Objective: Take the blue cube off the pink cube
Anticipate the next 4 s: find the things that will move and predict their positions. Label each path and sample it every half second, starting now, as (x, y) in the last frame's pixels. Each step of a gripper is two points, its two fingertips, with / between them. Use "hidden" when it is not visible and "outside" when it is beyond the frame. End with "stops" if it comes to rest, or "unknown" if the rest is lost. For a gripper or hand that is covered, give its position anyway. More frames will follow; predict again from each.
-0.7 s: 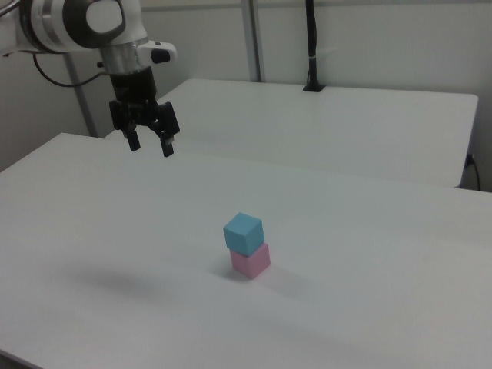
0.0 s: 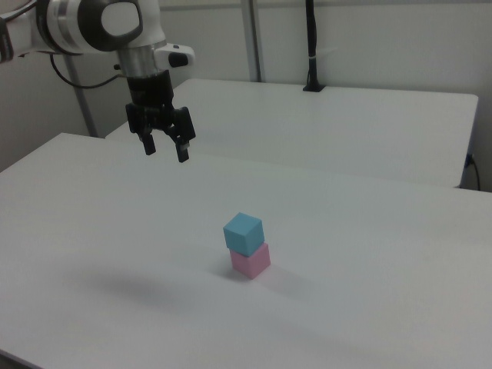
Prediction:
blue cube: (244, 234) (244, 234) (244, 234) (243, 233) (242, 231) (236, 225) (226, 218) (209, 224) (192, 229)
gripper: (185, 162)/(154, 156) (238, 190)/(209, 179) (261, 220)/(230, 209) (258, 232)/(227, 221) (254, 243)/(232, 235) (250, 231)/(230, 224) (236, 225)/(216, 220) (204, 228)/(186, 223) (207, 219)/(181, 211)

